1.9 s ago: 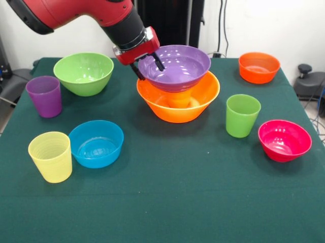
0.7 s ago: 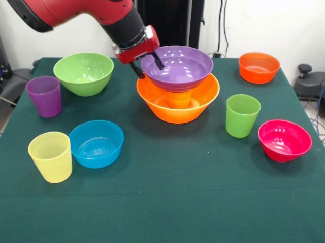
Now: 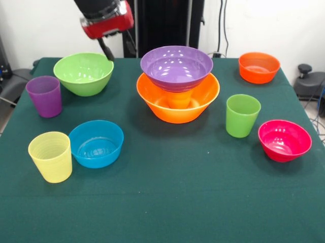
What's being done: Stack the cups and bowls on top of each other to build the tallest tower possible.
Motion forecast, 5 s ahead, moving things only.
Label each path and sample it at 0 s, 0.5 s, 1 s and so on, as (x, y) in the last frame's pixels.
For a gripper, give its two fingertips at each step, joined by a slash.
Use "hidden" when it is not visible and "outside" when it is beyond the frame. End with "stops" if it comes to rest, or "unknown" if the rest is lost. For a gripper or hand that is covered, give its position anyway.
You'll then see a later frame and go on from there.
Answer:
gripper: (134, 54)/(118, 59) (116, 43)/(98, 46) (109, 53)/(91, 56) (107, 42)/(89, 44) (110, 43)/(93, 46) (106, 68)/(88, 71) (99, 101)/(82, 104) (98, 107)/(81, 110) (84, 86)/(67, 88) (68, 73)/(51, 75) (69, 67)/(52, 70)

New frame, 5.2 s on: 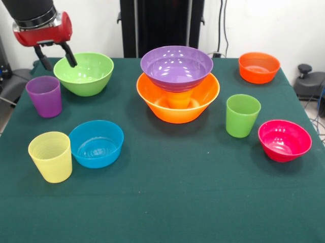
gripper: (74, 67)/(56, 69) (78, 68)/(60, 71) (78, 70)/(61, 73) (74, 76)/(56, 78) (73, 82)/(55, 85) (71, 88)/(54, 91) (67, 97)/(50, 101) (62, 103)/(44, 108) (55, 101)/(37, 106) (47, 101)/(29, 107) (40, 108)/(21, 113)

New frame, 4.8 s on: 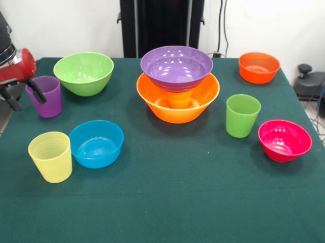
gripper: (43, 104)/(25, 109) (37, 111)/(19, 117) (35, 118)/(17, 124) (40, 130)/(22, 135) (46, 140)/(29, 145) (49, 141)/(32, 146) (46, 140)/(28, 145) (40, 136)/(22, 142) (28, 117)/(9, 123) (10, 101)/outside (8, 103)/outside

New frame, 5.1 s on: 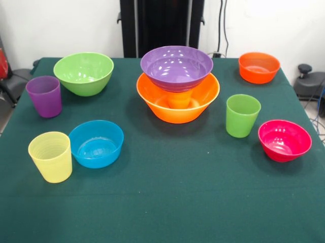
gripper: (12, 105)/outside (24, 109)/outside (26, 110)/(2, 116) (24, 113)/outside (22, 119)/outside (31, 125)/(6, 131) (42, 127)/(18, 134) (39, 129)/(15, 136) (32, 138)/(7, 143) (39, 146)/(16, 151) (37, 144)/(15, 149)

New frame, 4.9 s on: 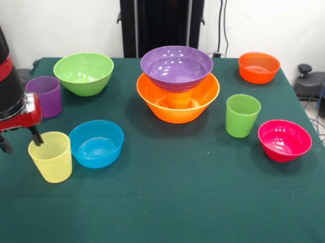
yellow cup: (51, 157) (51, 157) (51, 157) (50, 157) (47, 151) (48, 152) (44, 151) (39, 149) (39, 149) (39, 148) (43, 143)
gripper: (40, 146)/(17, 151) (36, 145)/(14, 150) (38, 152)/(16, 157) (48, 159)/(27, 164) (46, 160)/(25, 165) (44, 156)/(23, 160) (35, 150)/(13, 154) (29, 148)/(15, 151) (26, 150)/(26, 150) (24, 147)/(24, 147) (26, 145)/(26, 145)

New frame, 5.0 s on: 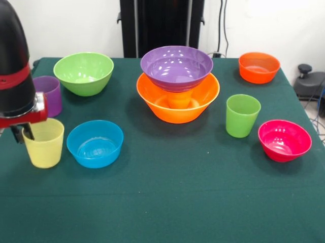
yellow cup: (44, 143) (48, 117) (41, 99) (37, 92) (47, 80) (58, 73) (72, 71) (84, 64) (98, 51) (96, 35) (100, 25)
gripper: (29, 141)/(29, 141) (34, 119)/(34, 119) (26, 97)/(26, 97) (19, 88)/(19, 88) (30, 77)/(30, 77) (44, 68)/(44, 68) (56, 66)/(56, 66) (69, 61)/(69, 61) (84, 49)/(84, 49) (82, 30)/(82, 30) (85, 18)/(85, 18)

